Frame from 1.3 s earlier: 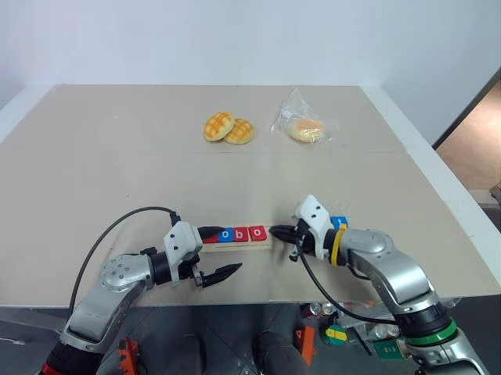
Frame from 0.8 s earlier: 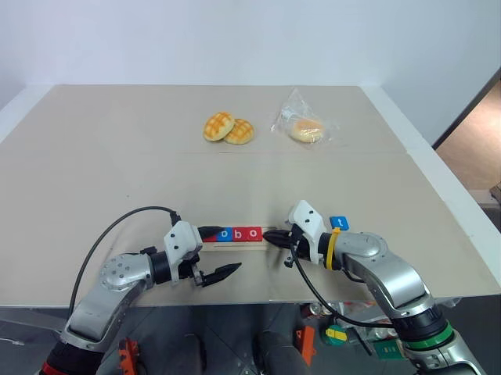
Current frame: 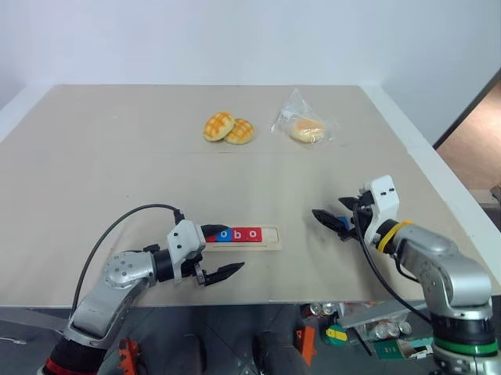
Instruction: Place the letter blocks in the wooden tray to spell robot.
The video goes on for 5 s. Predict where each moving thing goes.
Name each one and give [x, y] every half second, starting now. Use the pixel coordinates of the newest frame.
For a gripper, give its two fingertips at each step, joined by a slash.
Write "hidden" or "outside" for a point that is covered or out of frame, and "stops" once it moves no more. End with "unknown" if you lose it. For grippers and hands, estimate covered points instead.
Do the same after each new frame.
blue letter t block: [339, 223] [338, 223] [319, 221] [299, 225] [294, 229] [294, 229] [294, 231] [294, 233] [294, 233] [293, 232] [281, 230]
right gripper: [338, 199]/[312, 210] [343, 216]/[320, 219] [324, 221]/[308, 223] [304, 224]/[291, 227] [301, 213]/[289, 230] [294, 210]/[289, 239] [289, 221]/[287, 252] [290, 225]/[285, 252] [292, 226]/[286, 244] [292, 226]/[287, 239] [279, 223]/[277, 238]

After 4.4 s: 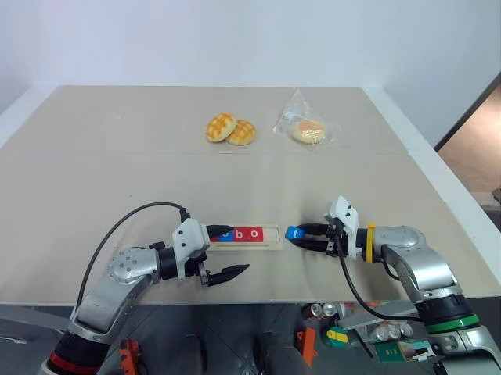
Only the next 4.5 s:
blue letter t block: [295, 233] [283, 231] [273, 229] [271, 231] [269, 232] [267, 231] [266, 235] stops
right gripper: [294, 227]/[289, 239] [282, 224]/[279, 238] [272, 221]/[271, 237] [269, 223]/[268, 239] [267, 225]/[265, 240] [265, 223]/[264, 239] [265, 224]/[263, 248] [268, 222]/[266, 245] [272, 220]/[270, 232] [276, 217]/[275, 220]

